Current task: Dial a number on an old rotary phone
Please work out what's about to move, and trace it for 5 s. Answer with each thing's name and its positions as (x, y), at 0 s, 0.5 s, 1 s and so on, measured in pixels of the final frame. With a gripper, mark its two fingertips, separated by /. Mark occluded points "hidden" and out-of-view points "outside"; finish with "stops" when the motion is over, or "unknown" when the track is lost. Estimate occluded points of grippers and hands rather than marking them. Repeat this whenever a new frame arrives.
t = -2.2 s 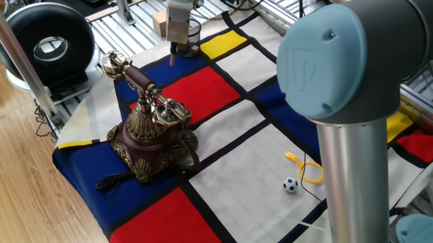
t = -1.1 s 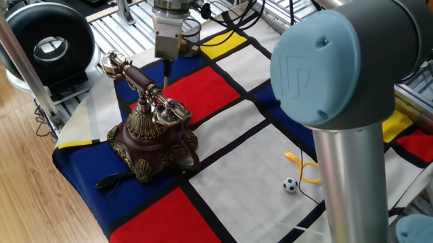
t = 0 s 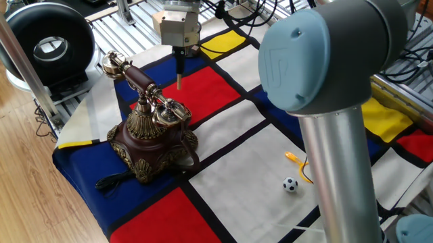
wooden stick: (179, 80) (178, 78) (173, 70) (168, 61) (170, 59) (172, 58) (174, 65) (177, 76) (178, 84) (177, 90) (176, 91)
gripper: (179, 72)/(180, 72) (179, 72)/(180, 72) (170, 61)/(171, 60) (168, 54)/(169, 52) (171, 53)/(171, 52) (171, 50)/(172, 48) (176, 58)/(177, 57) (178, 68)/(179, 67) (178, 77)/(180, 76) (177, 81)/(178, 80) (175, 82)/(177, 82)

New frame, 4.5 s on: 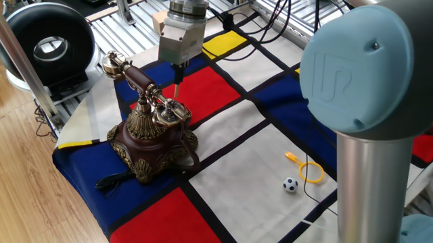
wooden stick: (177, 90) (176, 91) (176, 92) (174, 91) (166, 87) (166, 85) (174, 84) (182, 84) (183, 85) (179, 86) (174, 88)
gripper: (177, 81)/(178, 81) (175, 82)/(177, 82) (177, 83)/(178, 83) (175, 83)/(177, 82) (165, 79)/(166, 79) (166, 73)/(168, 73) (177, 73)/(178, 73) (184, 75)/(185, 74) (184, 77)/(186, 77) (179, 78)/(181, 78) (175, 79)/(177, 79)

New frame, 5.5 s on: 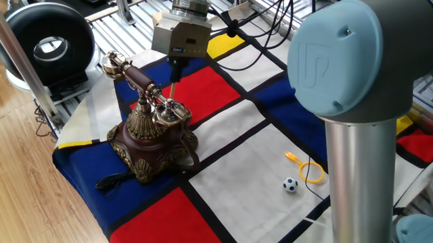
wooden stick: (173, 89) (171, 88) (170, 87) (171, 86) (175, 85) (181, 84) (185, 84) (181, 85) (171, 88) stops
gripper: (173, 80)/(175, 80) (171, 80)/(173, 80) (170, 78)/(172, 78) (172, 78)/(174, 77) (176, 77)/(178, 77) (182, 77)/(184, 76) (188, 77)/(189, 77) (182, 78)/(183, 77) (171, 80)/(172, 80) stops

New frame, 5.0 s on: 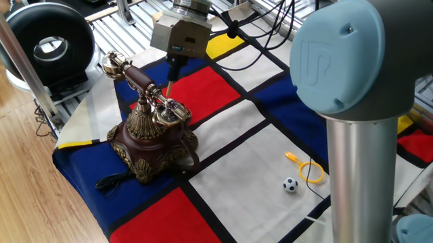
wooden stick: (169, 87) (168, 88) (167, 88) (168, 89) (171, 90) (172, 92) (173, 95) stops
gripper: (170, 79)/(172, 79) (169, 79)/(171, 80) (167, 80)/(169, 80) (170, 80)/(172, 80) (172, 81)/(174, 82) (172, 84)/(174, 85) (174, 87)/(176, 87) stops

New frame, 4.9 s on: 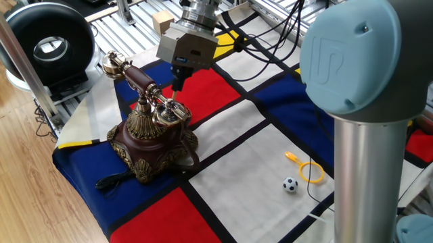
gripper: (174, 89)/(176, 89) (174, 90)/(175, 90) (173, 91)/(175, 91) (172, 90)/(174, 90) (171, 88)/(173, 89) (173, 89)/(174, 89) (174, 90)/(175, 90) (182, 84)/(183, 84) (185, 82)/(186, 82) (183, 86)/(184, 86) (178, 87)/(180, 87)

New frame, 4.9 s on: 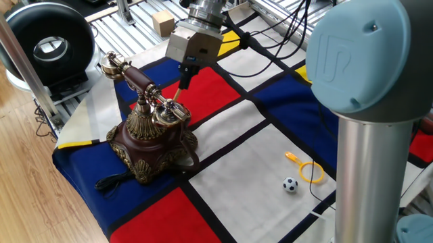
wooden stick: (177, 95) (177, 97) (182, 99) (186, 99) (183, 91) (180, 83) (176, 88) (171, 93) (171, 95) (173, 96) (174, 97)
gripper: (180, 87)/(182, 87) (178, 89)/(179, 89) (185, 91)/(186, 91) (190, 90)/(190, 90) (186, 83)/(187, 83) (183, 73)/(184, 73) (180, 80)/(181, 79) (174, 86)/(175, 85) (173, 89)/(175, 89) (177, 88)/(178, 88) (178, 90)/(179, 89)

